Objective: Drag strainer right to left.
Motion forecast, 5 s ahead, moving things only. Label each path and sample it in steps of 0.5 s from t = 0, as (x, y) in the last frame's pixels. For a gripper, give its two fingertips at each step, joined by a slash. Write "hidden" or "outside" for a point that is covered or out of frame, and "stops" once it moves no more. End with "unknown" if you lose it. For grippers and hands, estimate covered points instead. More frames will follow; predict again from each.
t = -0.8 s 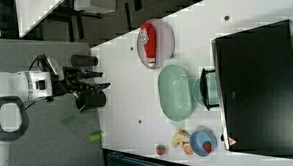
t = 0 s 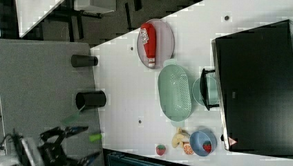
green oval strainer: (175, 93) (175, 93) (175, 93) (175, 93) (174, 94) (173, 95) (165, 98) (156, 101) (149, 104) (142, 105) (135, 105)
black robot gripper: (88, 127)/(100, 153) (131, 112)/(139, 134) (165, 95)/(170, 114) (168, 87)/(173, 105) (170, 87)/(174, 105) (170, 88)/(174, 105) (161, 90)/(165, 107) (153, 93)/(155, 109) (147, 95)/(149, 111) (141, 96)/(142, 111) (133, 97)/(135, 112)

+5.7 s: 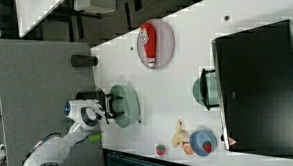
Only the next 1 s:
black robot gripper: (123, 98)/(125, 112) (104, 98)/(107, 114) (84, 97)/(89, 115)

